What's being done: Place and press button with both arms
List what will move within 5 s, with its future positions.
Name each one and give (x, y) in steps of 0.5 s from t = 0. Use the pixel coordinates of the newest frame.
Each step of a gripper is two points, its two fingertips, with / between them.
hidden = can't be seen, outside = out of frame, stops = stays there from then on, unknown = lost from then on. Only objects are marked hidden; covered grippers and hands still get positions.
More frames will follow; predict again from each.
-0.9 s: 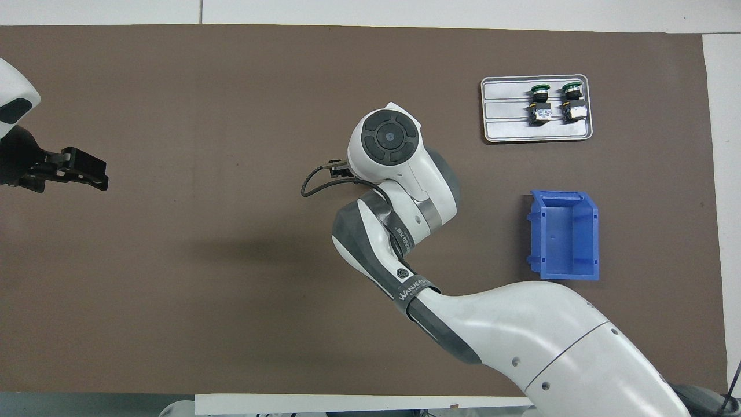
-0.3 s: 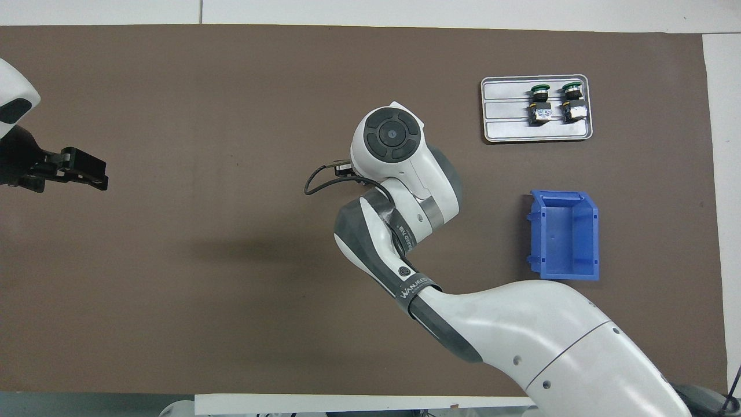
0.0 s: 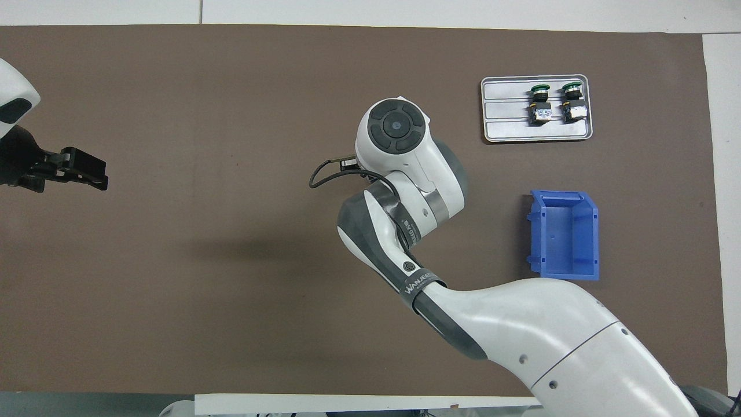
green push button: hidden hidden hidden hidden (586, 204) (581, 211) (579, 216) (575, 223) (569, 226) stops
robot's right gripper: (381, 166)/(365, 168) (452, 147)/(433, 147) (540, 161)/(519, 159) (605, 188)/(583, 186) (602, 200)/(581, 198) (583, 203)/(564, 201) (586, 211)/(567, 210) (584, 223)/(566, 222) (576, 224)/(558, 224) (574, 225)/(556, 225) (583, 226)/(548, 225)

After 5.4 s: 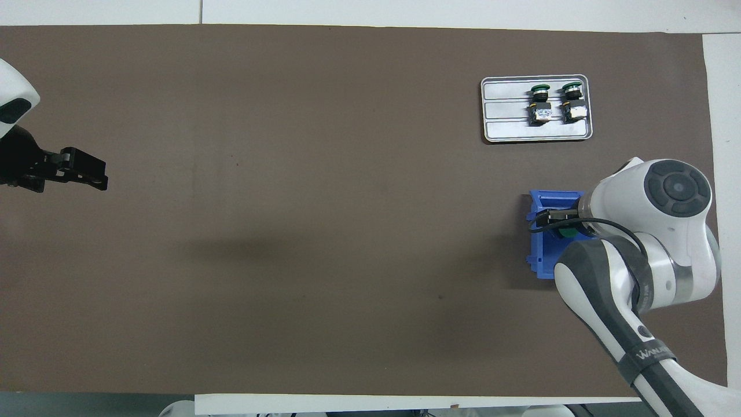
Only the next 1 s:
robot's right gripper: (587, 224)/(546, 224) (610, 218)/(559, 218) (631, 204)/(574, 201)

